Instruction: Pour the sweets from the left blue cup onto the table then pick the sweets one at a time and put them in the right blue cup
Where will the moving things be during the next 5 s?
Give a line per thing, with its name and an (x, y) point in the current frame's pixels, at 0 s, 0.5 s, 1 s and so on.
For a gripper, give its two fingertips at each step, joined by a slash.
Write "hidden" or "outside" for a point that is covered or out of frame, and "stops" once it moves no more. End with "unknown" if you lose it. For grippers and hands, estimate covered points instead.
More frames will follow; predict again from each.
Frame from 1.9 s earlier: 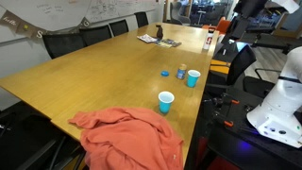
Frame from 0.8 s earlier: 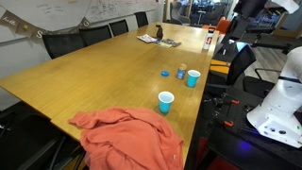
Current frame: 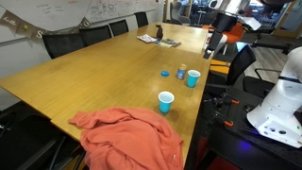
blue plastic cup: (166, 102) (166, 102) (166, 102) (166, 102) (166, 102) (166, 102) (166, 102) (165, 98) (164, 86) (162, 77) hidden
gripper: (206, 53)/(205, 58) (194, 65)/(191, 71) (188, 74)/(186, 81) (188, 75)/(185, 83) (180, 79)/(176, 86) (175, 85)/(171, 92) (172, 92)/(168, 98) (169, 97)/(167, 99) (165, 94)/(165, 94) (165, 70)/(165, 70) (174, 62)/(173, 62)

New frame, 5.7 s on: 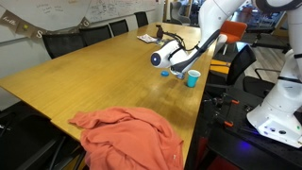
blue plastic cup: hidden hidden (175, 55) (175, 54) (175, 52) (175, 51) (175, 54) (174, 57) (171, 61) (171, 73) (171, 85)
gripper: (178, 63)/(178, 63) (176, 58)/(176, 58) (173, 55)/(173, 55) (172, 52)/(172, 52) (172, 50)/(172, 50) (172, 49)/(172, 49) (172, 52)/(172, 52) (171, 54)/(171, 54) (172, 54)/(172, 54) (174, 70)/(174, 70) (172, 82)/(172, 83)

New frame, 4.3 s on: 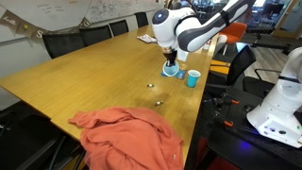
blue plastic cup: (171, 68) (172, 82) (167, 90) (161, 96) (156, 88) (152, 85) (149, 91) (145, 94) stops
gripper: (173, 65)/(173, 65) (174, 79)/(173, 79) (169, 87)/(169, 87) (163, 94)/(163, 95) (157, 83)/(157, 83) (155, 82)/(155, 82) (152, 88)/(152, 88) (149, 91)/(149, 91) (150, 87)/(145, 90) (157, 77)/(151, 83) (179, 70)/(178, 77)

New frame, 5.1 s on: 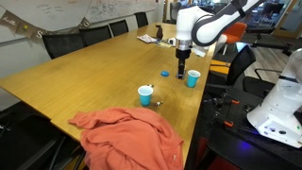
dark wrapped sweet: (159, 103) (159, 103) (159, 103) (159, 103) (159, 103) (159, 103) (159, 103) (159, 102) (164, 93) (169, 84) (177, 74)
gripper: (180, 70)/(180, 78) (180, 71)/(180, 79) (172, 80)/(175, 89) (168, 86)/(171, 94) (167, 85)/(170, 94) (162, 93)/(164, 103) (158, 97)/(160, 107) (157, 100)/(159, 108) (156, 103)/(157, 106) (160, 95)/(160, 96) (176, 71)/(176, 73)

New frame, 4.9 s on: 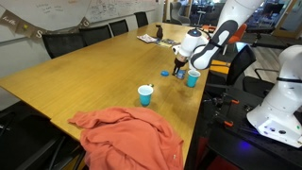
dark wrapped sweet: (175, 74) (191, 71) (195, 72) hidden hidden hidden hidden hidden hidden hidden hidden
gripper: (174, 74)/(173, 75) (192, 70)/(191, 71) (197, 71)/(196, 72) (197, 70)/(196, 71) (198, 67)/(194, 71) (189, 59)/(183, 67) (172, 67)/(170, 75) (163, 71)/(163, 78) (163, 71)/(163, 78) (158, 73)/(159, 81) (154, 76)/(155, 83)

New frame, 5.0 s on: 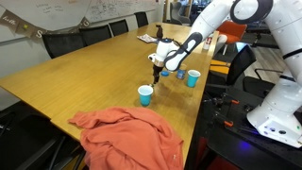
green wrapped sweet: (151, 85) (151, 85) (150, 85) (150, 85) (150, 85) (150, 85) (150, 84) (150, 81) (151, 76) (167, 65) (186, 64)
gripper: (154, 76)/(155, 83) (152, 79)/(152, 85) (150, 82)/(151, 84) (150, 83)/(150, 83) (149, 81)/(149, 85) (149, 78)/(149, 86) (148, 81)/(149, 86) (148, 82)/(148, 82) (149, 76)/(149, 76) (164, 63)/(164, 64) (186, 63)/(185, 63)

